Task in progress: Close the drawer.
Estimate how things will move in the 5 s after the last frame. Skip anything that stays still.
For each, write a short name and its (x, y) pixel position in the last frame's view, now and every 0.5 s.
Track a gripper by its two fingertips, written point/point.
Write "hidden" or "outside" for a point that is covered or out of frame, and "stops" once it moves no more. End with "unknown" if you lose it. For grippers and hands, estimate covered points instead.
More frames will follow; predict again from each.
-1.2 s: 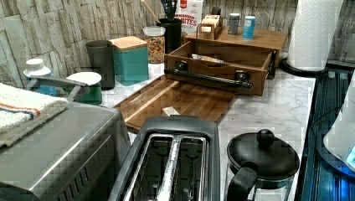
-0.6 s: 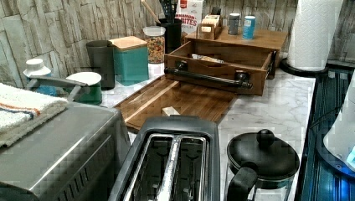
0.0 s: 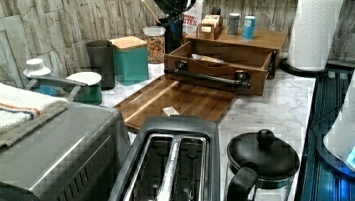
wooden drawer with black handle: (220, 66) (220, 66) (220, 66) (220, 66) (220, 66) (220, 66) (221, 65) (224, 62) (228, 58) (232, 53) (235, 51)
robot gripper: (176, 39)/(180, 39) (169, 56)/(173, 56) (172, 73)/(176, 72) (175, 85)/(179, 85) (174, 88)/(178, 87) (188, 90)/(192, 89) (193, 86)/(197, 85) (197, 81)/(201, 80) (202, 76)/(205, 75) (208, 69)/(211, 68) (212, 65)/(215, 64)

